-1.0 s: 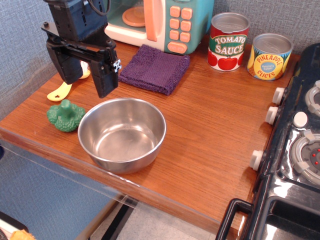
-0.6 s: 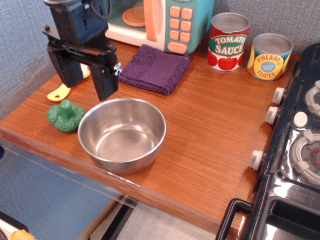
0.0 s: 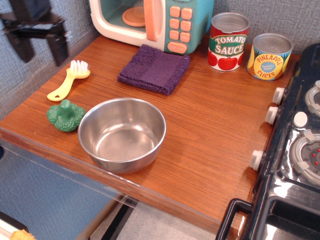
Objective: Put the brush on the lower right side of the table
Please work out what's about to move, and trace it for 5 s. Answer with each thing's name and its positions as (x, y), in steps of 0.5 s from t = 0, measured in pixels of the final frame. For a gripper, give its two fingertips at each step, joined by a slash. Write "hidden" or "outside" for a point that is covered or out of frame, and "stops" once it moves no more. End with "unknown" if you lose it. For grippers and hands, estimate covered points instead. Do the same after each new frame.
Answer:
yellow brush: (70, 80) (70, 80) (70, 80) (73, 60) (76, 40) (79, 20) (132, 51) (194, 81) (256, 101) (230, 123) (222, 136)
black robot gripper: (27, 60)/(60, 64) (30, 78)/(61, 80) (50, 81)/(79, 85) (56, 62)/(81, 65) (62, 43)/(82, 46) (68, 24)/(84, 26) (118, 55)/(132, 61) (179, 83)/(195, 93) (242, 101)/(258, 115) (215, 124)/(232, 137) (204, 126)/(225, 141)

